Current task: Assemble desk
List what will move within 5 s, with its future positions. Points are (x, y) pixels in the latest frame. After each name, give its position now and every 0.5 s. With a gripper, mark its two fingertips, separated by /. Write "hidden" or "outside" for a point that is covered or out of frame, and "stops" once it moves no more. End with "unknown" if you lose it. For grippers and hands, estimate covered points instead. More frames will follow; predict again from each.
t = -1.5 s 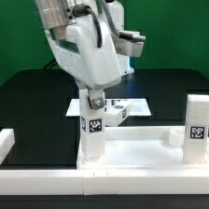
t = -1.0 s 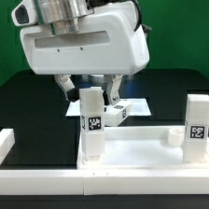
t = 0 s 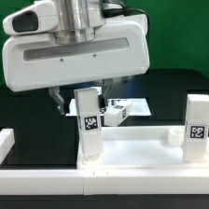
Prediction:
white desk leg: (89, 124) (91, 126) (92, 127) (95, 128) (99, 128) (99, 128) (98, 128) (95, 129) stops
gripper: (62, 114)/(104, 107) (80, 112)/(98, 113) (79, 113)/(87, 118) (85, 112)/(81, 120) (91, 108)/(96, 121) (84, 109)/(110, 119) (78, 112)/(107, 117) (83, 114)/(93, 118) (87, 113)/(84, 120) (90, 112)/(103, 122) (79, 113)/(113, 117)

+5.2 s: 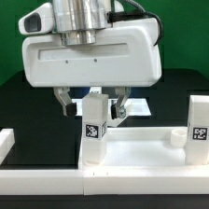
gripper: (73, 116)/(112, 117) (81, 116)/(96, 118) (82, 115)/(82, 121) (87, 115)/(80, 121) (92, 113)/(94, 122) (80, 114)/(105, 121) (80, 116)/(106, 120) (88, 116)/(94, 121) (97, 117)/(94, 122) (88, 111)/(111, 119) (73, 113)/(114, 115)

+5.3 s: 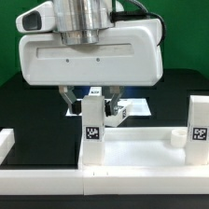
gripper: (76, 114)/(109, 115) (84, 113)/(94, 117) (87, 112)/(89, 118) (95, 111)/(87, 117) (97, 109)/(101, 120) (79, 114)/(111, 120) (87, 115)/(106, 120) (99, 115)/(98, 121) (99, 116)/(92, 122) (104, 110)/(88, 121) (111, 99)/(96, 110)

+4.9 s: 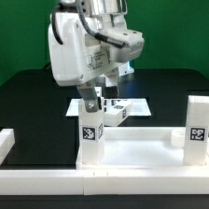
white desk leg: (92, 131) (92, 131) (92, 131) (92, 131) (92, 131) (92, 131) (92, 126) (92, 121) (97, 118) (126, 120) (177, 108)
white desk leg: (197, 132) (197, 132) (197, 132) (197, 132) (197, 132) (197, 132) (198, 125) (199, 119) (200, 111) (198, 93) (194, 75)
white desk top: (144, 153) (144, 153) (144, 153) (144, 153) (144, 153) (144, 153) (145, 147) (145, 141) (144, 134) (142, 124) (151, 116)
gripper: (110, 99)/(96, 110) (122, 97)/(117, 107) (132, 93)/(133, 105) (132, 105)/(132, 117) (134, 111)/(135, 124) (131, 127)/(133, 142) (137, 131)/(138, 143) (138, 134)/(138, 135) (131, 120)/(132, 121) (119, 104)/(121, 105) (117, 105)/(119, 105)

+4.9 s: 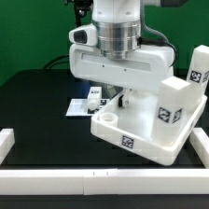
white desk leg: (170, 112) (203, 91) (194, 80) (178, 75) (173, 80) (173, 88) (173, 96) (176, 102) (180, 106) (180, 108) (181, 110)
white desk leg: (199, 77) (174, 63) (133, 61) (101, 61) (88, 67) (87, 77) (86, 87) (89, 98) (94, 108) (94, 110) (94, 112)
white desk top: (149, 118) (158, 108) (142, 106) (124, 105) (120, 111) (123, 122) (125, 132) (132, 141) (140, 146) (141, 149) (141, 151)
gripper: (118, 104)/(120, 105) (115, 105)/(118, 104) (108, 111)/(111, 110) (104, 114)/(105, 113) (116, 128)/(116, 126) (122, 145)/(122, 143) (118, 147)/(118, 146) (130, 161)/(130, 159) (138, 167)/(138, 165) (146, 168)/(146, 166) (145, 173)/(144, 162)

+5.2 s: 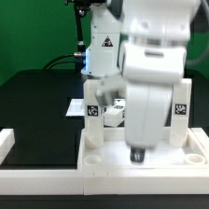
gripper: (139, 166)/(138, 149) (124, 131)/(136, 117) (105, 92)/(135, 87) (99, 81)/(137, 80) (93, 65)/(129, 66) (100, 76)/(133, 78) (101, 96)/(131, 99) (98, 99)/(126, 102) (102, 113)/(128, 117) (108, 117)/(124, 120) (103, 105)/(114, 106)

